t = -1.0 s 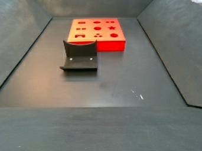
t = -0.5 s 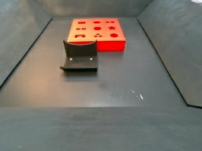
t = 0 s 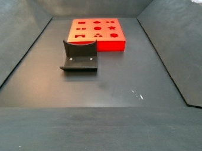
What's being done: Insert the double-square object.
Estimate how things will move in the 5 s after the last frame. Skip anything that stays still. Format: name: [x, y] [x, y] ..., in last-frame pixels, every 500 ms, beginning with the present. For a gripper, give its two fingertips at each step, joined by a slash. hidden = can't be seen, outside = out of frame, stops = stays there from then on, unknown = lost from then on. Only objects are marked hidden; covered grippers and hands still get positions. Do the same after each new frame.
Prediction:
red double-square peg: hidden [86, 1] [80, 2] [79, 3] [81, 6] [83, 9] [81, 9] [78, 9] [80, 11] [81, 15] [81, 17]
robot gripper: outside outside outside outside outside [84, 4]/[84, 2] [80, 4]/[81, 2] [77, 3]/[77, 1] [79, 6]/[80, 4] [80, 10]/[81, 8] [80, 11]/[80, 9]

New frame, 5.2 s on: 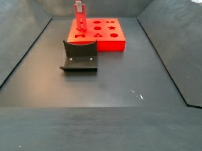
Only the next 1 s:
robot gripper: [80, 12]/[80, 9] [79, 12]/[79, 10] [80, 16]/[80, 14]

